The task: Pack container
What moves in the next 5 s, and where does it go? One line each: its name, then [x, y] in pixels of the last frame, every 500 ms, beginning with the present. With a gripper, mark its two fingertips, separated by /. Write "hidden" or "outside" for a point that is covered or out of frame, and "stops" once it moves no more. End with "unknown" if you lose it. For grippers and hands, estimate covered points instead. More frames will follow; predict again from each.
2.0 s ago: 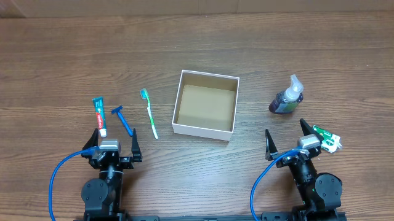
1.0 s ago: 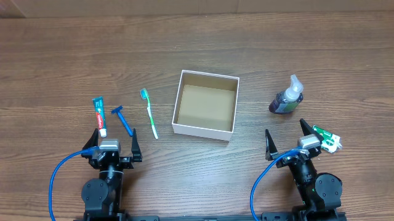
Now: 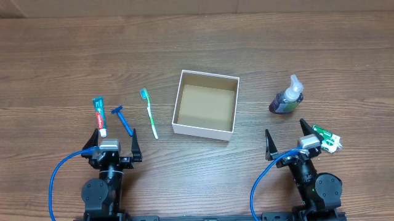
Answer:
dark soap pump bottle: [287, 98] [287, 98] [287, 98] [287, 98] [287, 98] [287, 98] [287, 98] [287, 98] [286, 99] [288, 98] [243, 92]
robot's left gripper: [99, 130]/[133, 130] [102, 132]/[135, 131] [87, 127]/[124, 124] [82, 120]/[122, 116] stops
robot's right gripper: [267, 130]/[299, 121] [267, 130]/[297, 124] [282, 111]/[315, 109] [276, 75]/[311, 79] [289, 69]/[321, 77] [284, 83]/[314, 89] [280, 91]/[305, 92] [285, 87]/[299, 88] [288, 87]/[296, 87] [289, 80]/[296, 80] [218, 63]/[225, 60]

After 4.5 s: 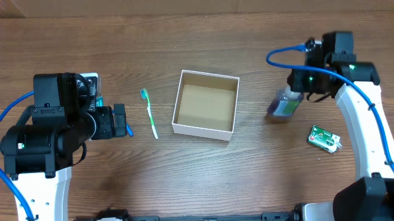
white cardboard box: [206, 105] [206, 105] [206, 105] [204, 105] [204, 105] [204, 105] [204, 105] [204, 105] [203, 105] [196, 104] [196, 104]
dark soap pump bottle: [288, 98] [243, 92] [199, 87] [193, 88] [193, 91] [193, 91] [193, 91] [193, 91] [191, 91] [184, 91] [184, 91]
robot's right gripper: [289, 80]/[296, 80] [218, 63]/[225, 60] [196, 66]/[201, 65] [191, 65]/[197, 64] [186, 70]/[199, 68] [186, 66]/[202, 63] [269, 66]/[287, 74] [256, 87]/[274, 92] [235, 89]/[252, 91] [237, 94]/[261, 97] [311, 84]/[336, 109]

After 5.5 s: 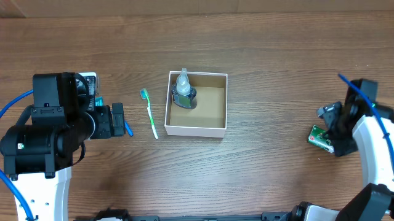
green soap packet: [324, 139] [324, 139] [324, 139] [324, 139] [324, 138] [324, 137] [323, 132] [313, 104] [274, 86] [217, 91] [212, 97]
robot's right gripper: [323, 120]/[337, 148] [322, 122]/[320, 151] [325, 123]/[322, 152] [324, 124]/[320, 151] [325, 124]/[321, 150] [324, 132]/[322, 145] [323, 132]/[321, 144] [312, 113]/[314, 125] [255, 68]/[267, 71] [210, 91]/[222, 88] [202, 98]/[228, 90]

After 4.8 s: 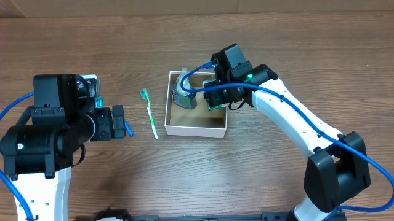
green soap packet: [214, 94] [211, 102] stops
green and white toothbrush: [149, 113] [149, 113] [149, 113] [149, 113] [149, 113] [150, 114] [151, 114] [179, 83] [200, 67] [196, 103] [194, 106]
robot's left gripper: [83, 121]/[123, 118] [84, 121]/[123, 118] [102, 100]/[136, 94] [136, 105]/[164, 100] [140, 117]/[165, 112] [150, 118]/[156, 117] [152, 118]/[152, 118] [151, 92]/[151, 92] [205, 80]/[205, 80] [193, 105]/[197, 109] [174, 72]/[203, 91]
robot's right gripper: [206, 96]/[223, 92] [219, 80]/[251, 78] [298, 62]/[329, 81] [292, 75]/[322, 92] [292, 75]/[322, 92] [292, 76]/[322, 93] [292, 77]/[322, 94] [292, 79]/[322, 95] [305, 78]/[334, 98] [310, 80]/[339, 101] [311, 80]/[340, 101]

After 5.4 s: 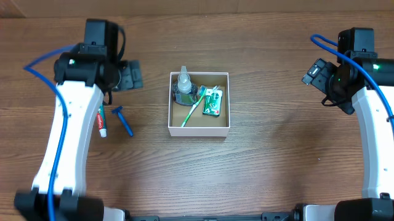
blue razor: [122, 120] [123, 120] [124, 120] [134, 117] [161, 107] [188, 96] [198, 100] [197, 110] stops
robot's left gripper: [100, 88]/[134, 81] [117, 120]/[143, 109] [124, 123]/[145, 115] [134, 120]/[135, 120] [132, 101]/[132, 101] [191, 77]/[191, 77] [197, 105]/[202, 109] [163, 72]/[195, 89] [70, 110]/[101, 95] [88, 125]/[114, 111] [93, 129]/[118, 116]

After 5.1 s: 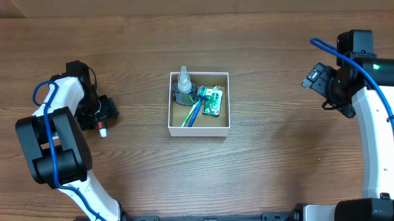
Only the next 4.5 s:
Colgate toothpaste tube: [100, 117] [101, 119] [105, 69] [185, 91] [214, 108] [212, 114] stops
robot's left gripper: [96, 127]/[114, 118] [105, 125]/[106, 125] [113, 71]/[113, 71] [210, 89]/[210, 89] [199, 98]/[209, 110] [180, 73]/[205, 96] [103, 52]/[142, 49] [78, 73]/[122, 70] [79, 143]/[120, 138] [87, 162]/[126, 157]
robot's right gripper: [311, 85]/[341, 106] [311, 86]/[341, 106] [311, 86]/[341, 106] [311, 85]/[341, 106] [311, 85]/[341, 106] [311, 83]/[341, 102] [289, 45]/[322, 55] [305, 57]/[342, 69] [306, 124]/[341, 135] [303, 135]/[337, 146]

